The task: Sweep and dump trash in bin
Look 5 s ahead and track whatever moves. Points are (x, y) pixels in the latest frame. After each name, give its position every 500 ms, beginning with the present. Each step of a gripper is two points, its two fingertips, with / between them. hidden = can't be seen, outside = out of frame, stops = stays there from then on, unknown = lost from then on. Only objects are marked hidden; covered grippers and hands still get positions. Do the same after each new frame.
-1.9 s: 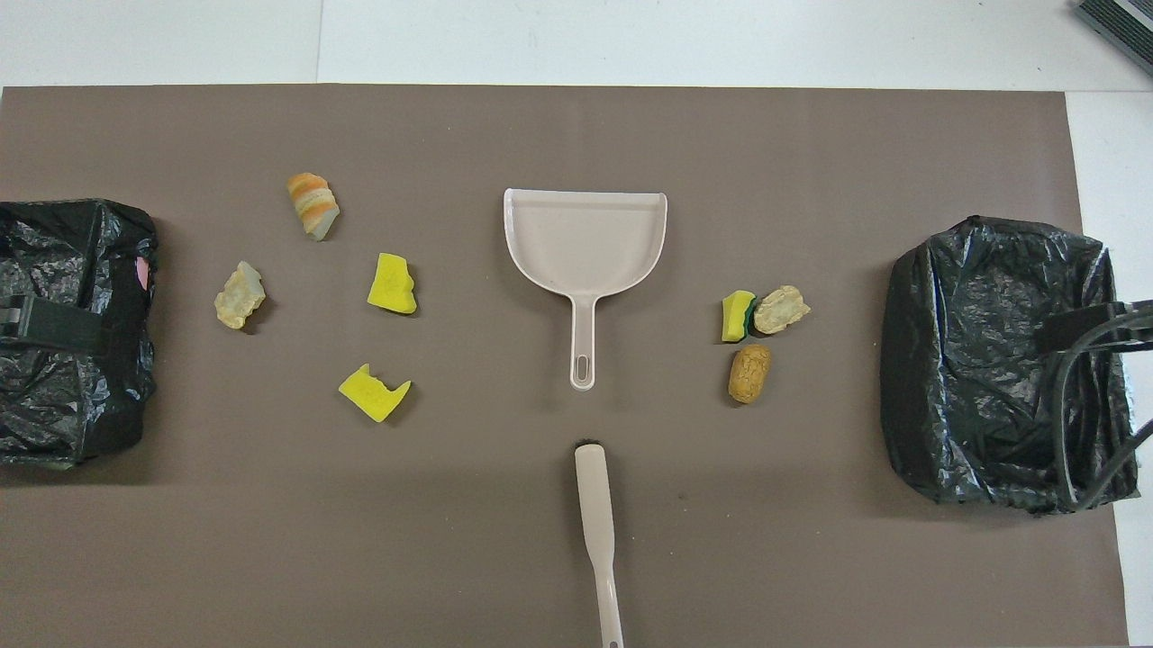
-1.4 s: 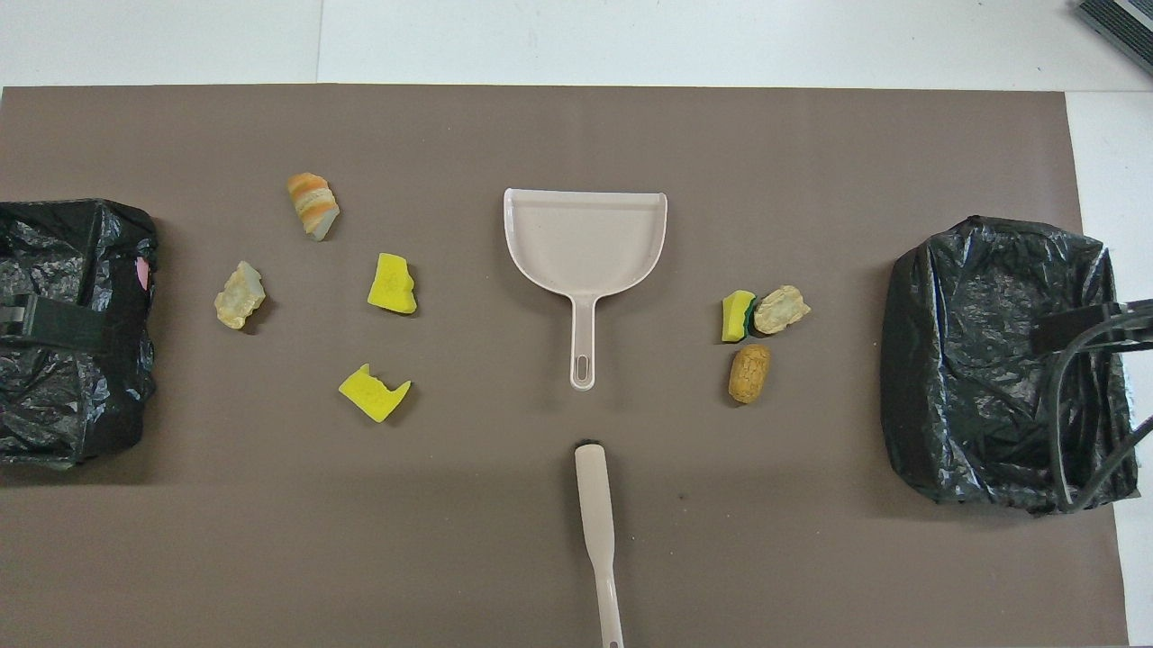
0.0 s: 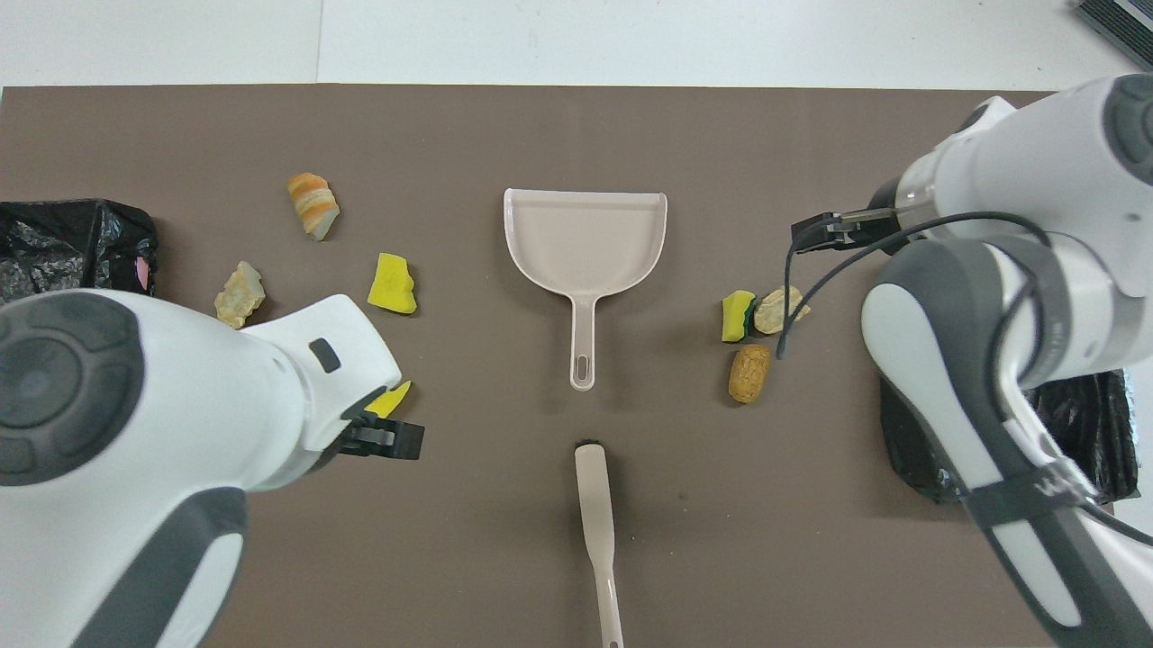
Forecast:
beige dustpan: (584, 257) (584, 257) (584, 257) (584, 257) (584, 257) (584, 257) (584, 260) (600, 258) (617, 260) (602, 281) (584, 304)
beige hand brush: (598, 540) (598, 540) (598, 540) (598, 540) (598, 540) (598, 540) (592, 541) (542, 513) (473, 469) (396, 416) (314, 370)
yellow sponge chunk: (391, 284) (391, 284) (391, 284) (391, 284) (391, 284) (391, 284) (391, 284) (391, 284) (388, 281) (377, 264) (367, 250)
notched yellow sponge chunk: (373, 392) (373, 392) (373, 392) (373, 392) (373, 392) (373, 392) (373, 392) (373, 392) (366, 390) (338, 381) (313, 374)
robot's left gripper: (397, 436)/(302, 420) (527, 515)/(442, 503) (592, 570)/(516, 564) (644, 592)/(572, 590) (632, 593)/(580, 593) (626, 595)/(583, 595) (608, 596)/(589, 596) (541, 564)/(522, 560) (472, 510)/(453, 506) (389, 459)/(371, 456) (316, 408)/(298, 406)
robot's right gripper: (869, 236)/(794, 242) (796, 238)/(728, 233) (739, 252)/(669, 248) (698, 285)/(627, 277) (632, 324)/(564, 319) (622, 330)/(554, 326) (610, 343)/(566, 342) (606, 343)/(584, 342) (634, 333)/(611, 335) (693, 312)/(676, 328) (687, 343)/(677, 362)

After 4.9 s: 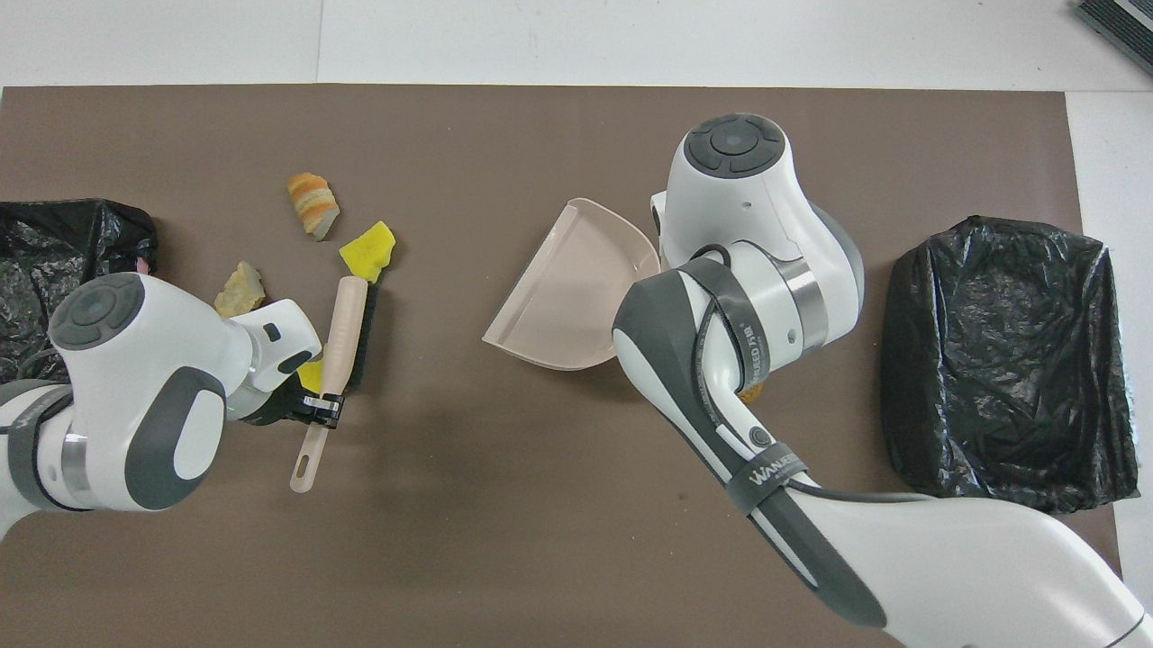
beige dustpan: (591, 297) (560, 328) (536, 355) (530, 372) (532, 374) (535, 374) (535, 374) (535, 374) (533, 375) (530, 377) (526, 382)
beige hand brush: (335, 374) (234, 354) (162, 349) (178, 385) (243, 393) (355, 393) (455, 404) (391, 342) (299, 285) (225, 242) (228, 247)
pale croissant end piece: (240, 295) (240, 295) (240, 295) (240, 295) (272, 288) (290, 280) stops
notched yellow sponge chunk: (315, 374) (305, 372) (297, 371) (297, 371) (299, 371) (401, 368) hidden hidden hidden hidden hidden
robot's left gripper: (331, 417)/(314, 415) (257, 387)/(237, 384) (147, 392)/(126, 393) (184, 426)/(164, 429) (247, 433)/(227, 435) (364, 429)/(346, 431) (461, 449)/(443, 447) (408, 392)/(389, 392) (273, 308)/(254, 305) (204, 286)/(185, 281) (213, 284)/(196, 278)
robot's right gripper: (695, 336)/(684, 355) (654, 352)/(645, 373) (641, 366)/(636, 388) (631, 376)/(626, 398) (635, 383)/(630, 405) (636, 388)/(629, 409) (636, 388)/(630, 410) (636, 388)/(630, 410) (637, 388)/(629, 410) (631, 394)/(623, 415) (625, 398)/(617, 420)

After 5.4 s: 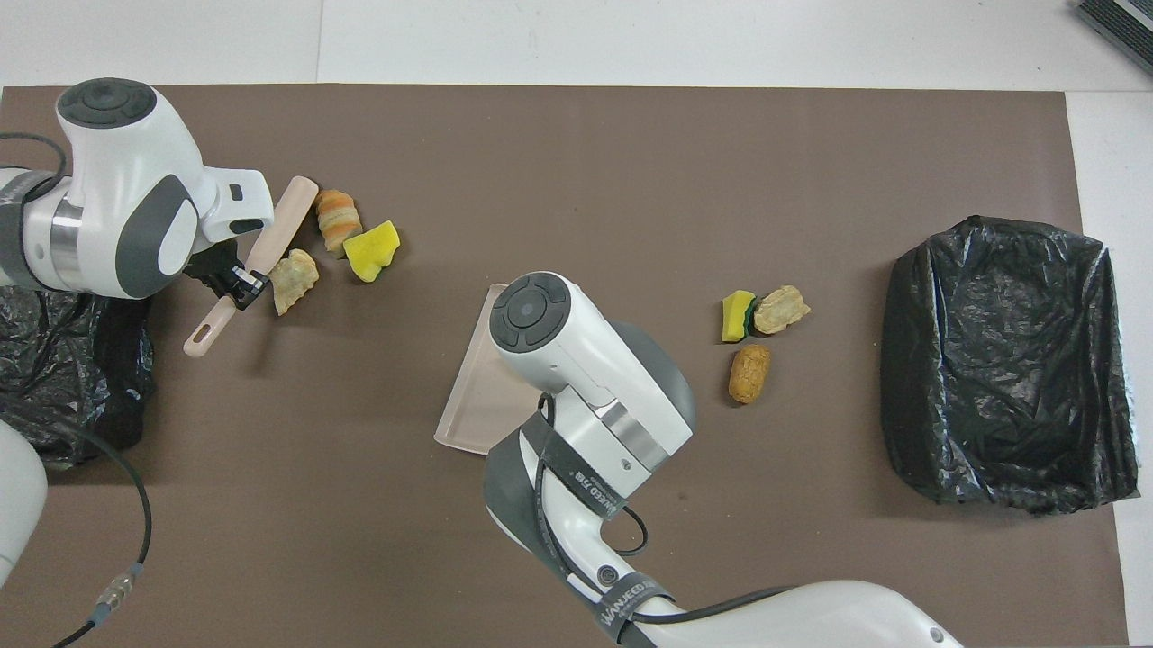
beige dustpan: (526, 382) (526, 382) (526, 382) (526, 382) (526, 382) (538, 370) (589, 306) (697, 245) (883, 251) (1074, 275) (1119, 337)
beige hand brush: (258, 261) (315, 302) (401, 365) (429, 377) (444, 383) (409, 402) (412, 432) (456, 495) (482, 540) (499, 574) (504, 576)
orange striped bread piece: (337, 221) (387, 268) (469, 329) (489, 344) (495, 351) (512, 330) (568, 264) (674, 205) (853, 214) (1036, 241) (1086, 304)
pale croissant end piece: (292, 279) (349, 318) (429, 381) (458, 394) (472, 399) (475, 383) (518, 317) (615, 253) (798, 265) (990, 299) (1048, 369)
yellow sponge chunk: (371, 250) (421, 284) (500, 359) (516, 386) (519, 394) (531, 375) (580, 315) (682, 262) (868, 270) (1061, 296) (1122, 352)
notched yellow sponge chunk: hidden hidden hidden hidden hidden hidden (636, 281) (734, 242) (918, 248) (1104, 270) (1146, 317)
robot's left gripper: (241, 300)/(225, 293) (297, 343)/(282, 335) (385, 404)/(370, 397) (444, 436)/(427, 430) (438, 427)/(419, 423) (414, 444)/(392, 444) (420, 468)/(399, 470) (466, 534)/(445, 536) (505, 609)/(485, 610) (512, 633)/(493, 634) (517, 637)/(498, 639)
robot's right gripper: (625, 398)/(617, 420) (625, 398)/(617, 420) (625, 398)/(617, 420) (625, 398)/(617, 420) (625, 398)/(618, 420) (633, 392)/(625, 413) (691, 347)/(680, 368) (800, 311)/(784, 331) (1020, 296)/(1008, 317) outside outside

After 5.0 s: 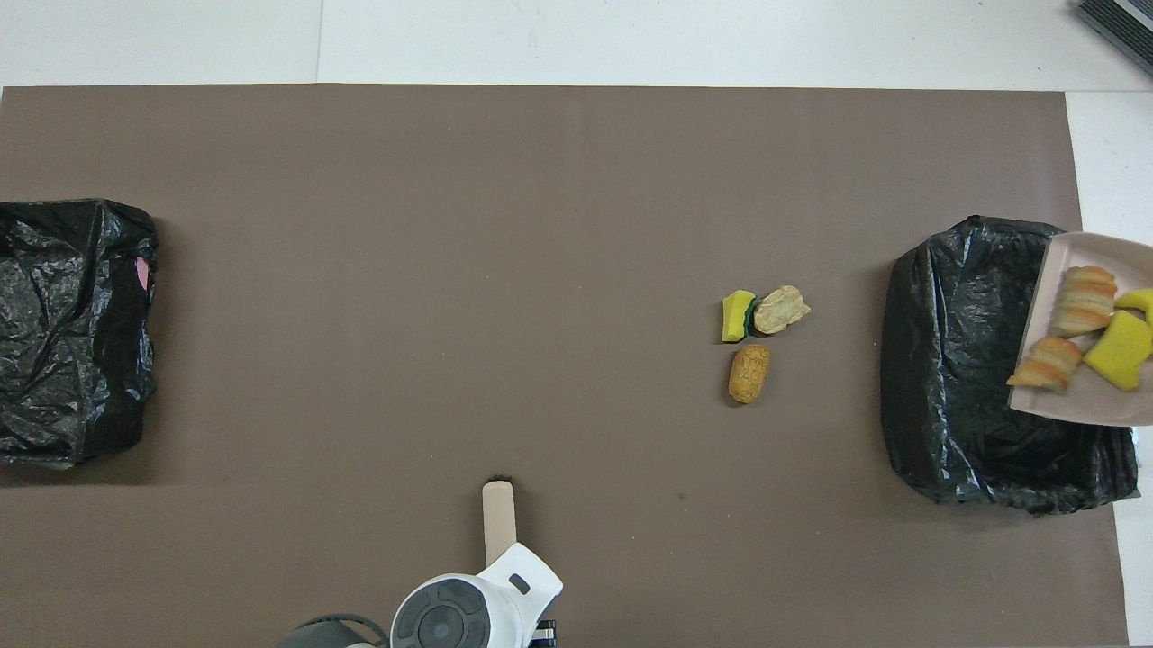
beige dustpan: (1117, 333) (1138, 369) (1134, 364) (1138, 362) (1145, 372) (1124, 380) (1069, 361) (906, 300) (790, 269) (688, 243) (591, 221)
orange striped bread piece: (1085, 301) (1094, 339) (1076, 337) (1027, 334) (1000, 332) (1000, 333) hidden (1000, 333) hidden hidden (1000, 333)
pale croissant end piece: (1047, 365) (1044, 403) (993, 393) (998, 395) (1000, 396) (1000, 396) hidden (1000, 396) hidden hidden (1000, 396)
yellow sponge chunk: (1121, 349) (1138, 380) (1124, 371) (1077, 369) (1047, 371) (1047, 371) hidden hidden hidden hidden (1047, 371)
notched yellow sponge chunk: (1146, 315) (1149, 334) (1141, 325) (1104, 325) (1072, 335) (1072, 349) hidden hidden hidden hidden (1083, 356)
robot's left gripper: (516, 636)/(497, 638) outside outside (541, 603)/(469, 602) (435, 472)/(354, 470) (318, 355)/(228, 358) (212, 308)/(111, 316) (145, 308)/(33, 309) (134, 328)/(21, 326) stops
robot's right gripper: outside outside outside outside outside outside outside (1055, 363)/(1037, 388) (895, 361)/(872, 380) (730, 340)/(705, 349) (603, 327)/(579, 326)

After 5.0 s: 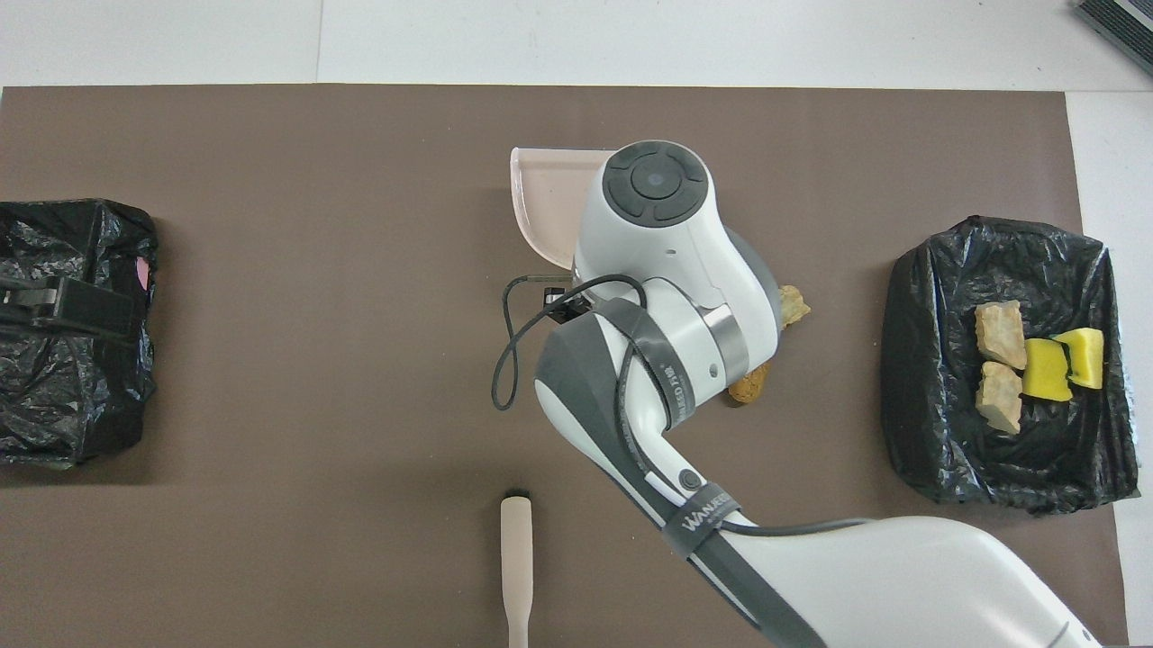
beige dustpan: (594, 220) (545, 245) (527, 260) stops
robot's left gripper: (127, 330)/(14, 330) (126, 330)/(13, 329) (126, 330)/(13, 329) (126, 330)/(13, 329) (129, 331)/(16, 329) (221, 297)/(116, 286) (412, 285)/(329, 266) (505, 291)/(434, 274) (515, 302)/(449, 286) (532, 323)/(469, 304) (533, 332)/(489, 317)
robot's right gripper: (610, 326)/(586, 325) (536, 340)/(513, 336) (512, 354)/(490, 349) (530, 352)/(470, 347) (553, 379)/(477, 376) (572, 532)/(494, 539) (590, 620)/(516, 622) outside outside outside outside

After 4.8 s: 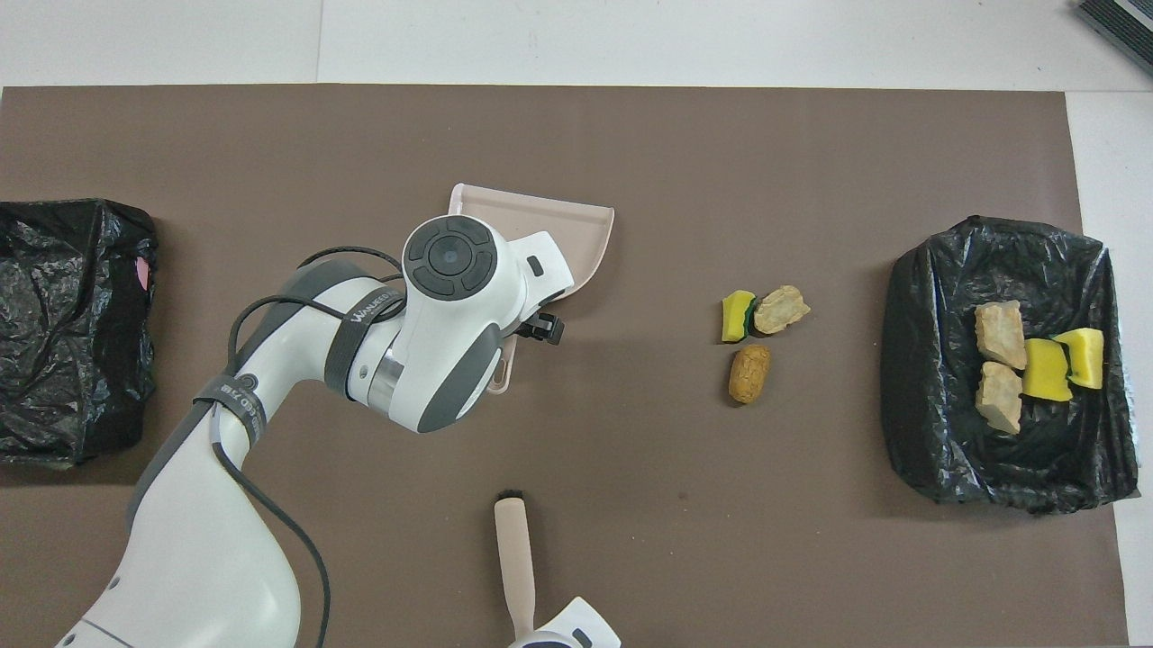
beige dustpan: (524, 263) (535, 261) (531, 266) (519, 278) (517, 295) (517, 323) (534, 353) (540, 371) stops
beige hand brush: (517, 581) (537, 577) (578, 544) (685, 478) (781, 393) (832, 327) (816, 343) (777, 373) (703, 397) (634, 411) (668, 396)
yellow and green sponge piece: (739, 315) (739, 315) (739, 315) (739, 315) (739, 315) (739, 315) (739, 315) (723, 320) (656, 340) (596, 358) (578, 365)
flat pale bread scrap: (780, 310) (780, 310) (780, 310) (780, 310) (780, 310) (780, 310) (774, 316) (744, 341) (673, 370) (653, 379) (657, 378)
robot's left gripper: (538, 330)/(475, 310) (521, 328)/(499, 321) (504, 329)/(483, 319) (463, 334)/(446, 317) (457, 342)/(444, 322) (449, 353)/(441, 330) (465, 383)/(459, 360) (466, 400)/(460, 376) stops
robot's right gripper: outside outside (570, 639)/(549, 637) (698, 573)/(675, 572) (817, 461)/(795, 466) (868, 382)/(847, 389) (852, 406)/(832, 411) (804, 443)/(785, 447) (722, 471)/(703, 474) (641, 499)/(622, 500) (654, 475)/(633, 475)

